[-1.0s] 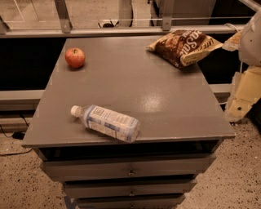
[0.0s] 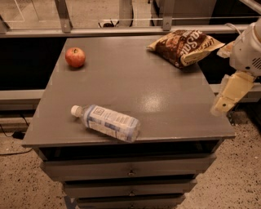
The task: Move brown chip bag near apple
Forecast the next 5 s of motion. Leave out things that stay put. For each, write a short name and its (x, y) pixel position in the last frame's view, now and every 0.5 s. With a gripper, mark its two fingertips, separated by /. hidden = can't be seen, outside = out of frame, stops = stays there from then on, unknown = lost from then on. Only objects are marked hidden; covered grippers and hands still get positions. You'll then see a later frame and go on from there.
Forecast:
brown chip bag: (184, 47) (184, 47) (184, 47) (183, 47) (183, 48) (181, 48) (177, 48) (174, 50) (170, 46) (169, 45) (160, 40)
robot gripper: (215, 112)/(218, 53) (208, 96)/(212, 47) (200, 80)/(206, 41) (193, 68)/(200, 37) (186, 65)/(194, 38) (182, 62)/(189, 41) (181, 58)/(186, 47) (183, 52)/(187, 45) (181, 44)/(185, 40) (180, 44)/(183, 40) (170, 40)/(174, 36)

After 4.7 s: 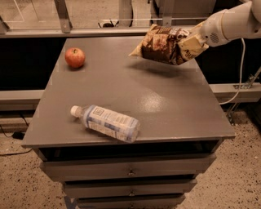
brown chip bag: (168, 45) (157, 37) (144, 31) (127, 30) (111, 34) (100, 40) (97, 43) (97, 45) (97, 46) stops
robot gripper: (179, 44)/(182, 39) (166, 38)/(170, 34) (153, 30)/(157, 27) (134, 28)/(138, 24) (117, 31)/(121, 28) (106, 36)/(110, 33) (103, 39)/(107, 35) (102, 41)/(106, 37) (98, 47)/(107, 36) (101, 51)/(111, 36) (119, 50)/(120, 39)

